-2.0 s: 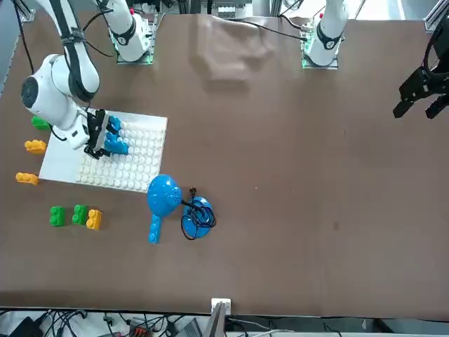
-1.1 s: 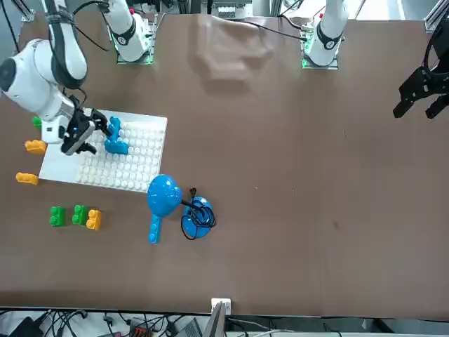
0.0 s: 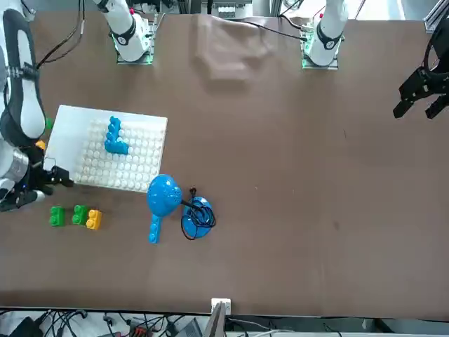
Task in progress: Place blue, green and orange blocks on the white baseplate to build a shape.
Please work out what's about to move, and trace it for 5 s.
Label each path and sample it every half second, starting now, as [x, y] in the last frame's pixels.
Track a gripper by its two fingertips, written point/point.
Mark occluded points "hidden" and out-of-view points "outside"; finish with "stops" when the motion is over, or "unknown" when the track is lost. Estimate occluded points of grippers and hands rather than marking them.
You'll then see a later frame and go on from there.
green block: [80, 215] [80, 215] [80, 215] [80, 215] [80, 215] [79, 215] [78, 215] [75, 215] [77, 205] [95, 176] [115, 145]
left gripper: [51, 192]/[72, 184] [51, 206]/[72, 201] [58, 211]/[74, 209] [70, 213]/[80, 210] [76, 214]/[84, 211] [78, 214]/[85, 212] [79, 215]/[86, 212] [77, 215]/[83, 212] [79, 205]/[86, 202] [96, 176]/[102, 174] [117, 144]/[123, 142]

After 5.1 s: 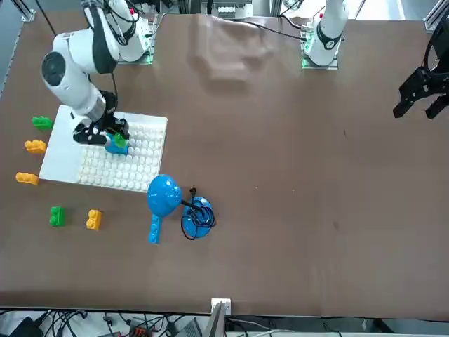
green block: [121, 138] [124, 130] [124, 132] [124, 133] [123, 133] [122, 130] [121, 127] [123, 126] [124, 128] [125, 133] [124, 134]
left gripper: [123, 136]/[128, 134] [126, 130]/[132, 128] [126, 131]/[132, 129] [126, 133]/[131, 131] [125, 132]/[131, 130] [124, 130]/[130, 128] [123, 127]/[129, 125] [125, 126]/[131, 124] [126, 128]/[132, 126] [127, 133]/[132, 131] [126, 134]/[131, 132]

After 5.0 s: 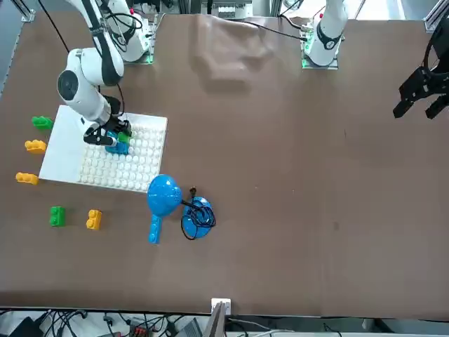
left gripper: [126, 134]/[131, 132] [125, 135]/[130, 133] [125, 135]/[131, 133] [126, 136]/[131, 134] [126, 136]/[132, 134] [126, 137]/[132, 135] [126, 137]/[132, 136] [123, 139]/[134, 139] [120, 139]/[133, 140] [116, 135]/[131, 138] [104, 143]/[121, 146]

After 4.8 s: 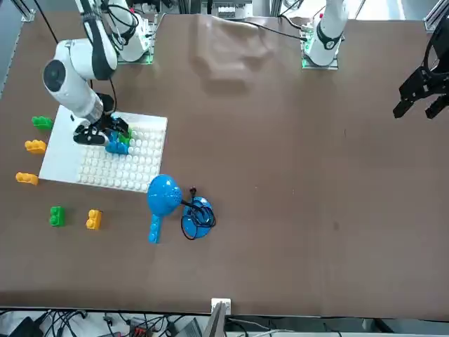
orange block: [94, 219] [94, 219] [94, 219] [94, 219] [94, 219] [94, 219] [94, 219] [94, 219] [95, 219] [95, 218] [98, 209]
left gripper: [114, 131]/[128, 135] [94, 154]/[113, 157] [89, 185]/[106, 188] [84, 216]/[98, 219] [87, 218]/[102, 223] [88, 219]/[103, 224] [87, 219]/[101, 224] [88, 219]/[100, 224] [89, 219]/[101, 224] [89, 218]/[100, 222] [93, 210]/[104, 211]

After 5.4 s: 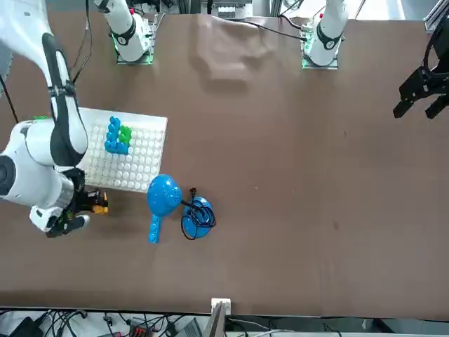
orange block: [100, 203] [114, 188] [129, 171] [135, 161] [136, 151] [136, 144] stops
left gripper: [96, 204]/[107, 202] [110, 191]/[120, 184] [125, 177]/[135, 165] [132, 167]/[138, 154] [134, 158]/[138, 144] [134, 149]/[138, 137] stops

